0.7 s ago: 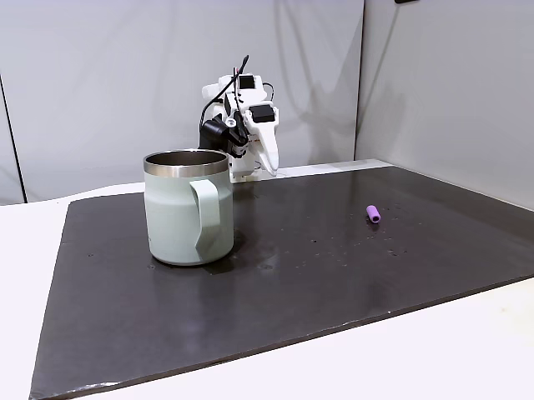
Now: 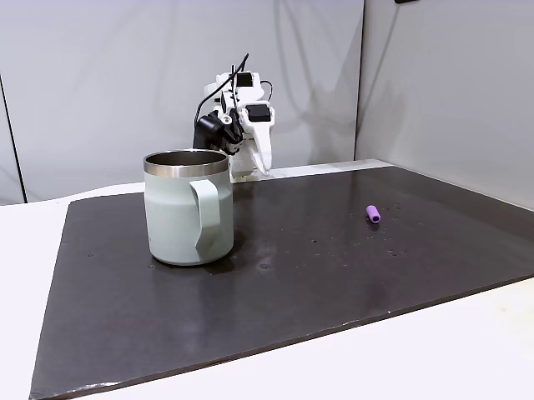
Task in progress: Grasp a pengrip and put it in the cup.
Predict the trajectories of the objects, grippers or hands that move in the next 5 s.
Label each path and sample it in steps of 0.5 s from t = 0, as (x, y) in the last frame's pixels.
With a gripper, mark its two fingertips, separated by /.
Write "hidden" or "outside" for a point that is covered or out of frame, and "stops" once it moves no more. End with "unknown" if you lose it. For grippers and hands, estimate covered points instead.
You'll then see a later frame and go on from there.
purple pen grip: (373, 214) (373, 214) (373, 214) (373, 214) (373, 214) (373, 214) (373, 214) (372, 213) (372, 212) (311, 135) (262, 73)
white robot gripper: (265, 175)/(268, 171) (288, 154)/(293, 150) (311, 133)/(319, 130) (335, 118)/(345, 115) (365, 149)/(377, 147) (369, 181)/(409, 175) (368, 196)/(405, 192) (366, 209)/(392, 206) (365, 221)/(379, 221) (300, 143)/(313, 137) (242, 82)/(258, 71)

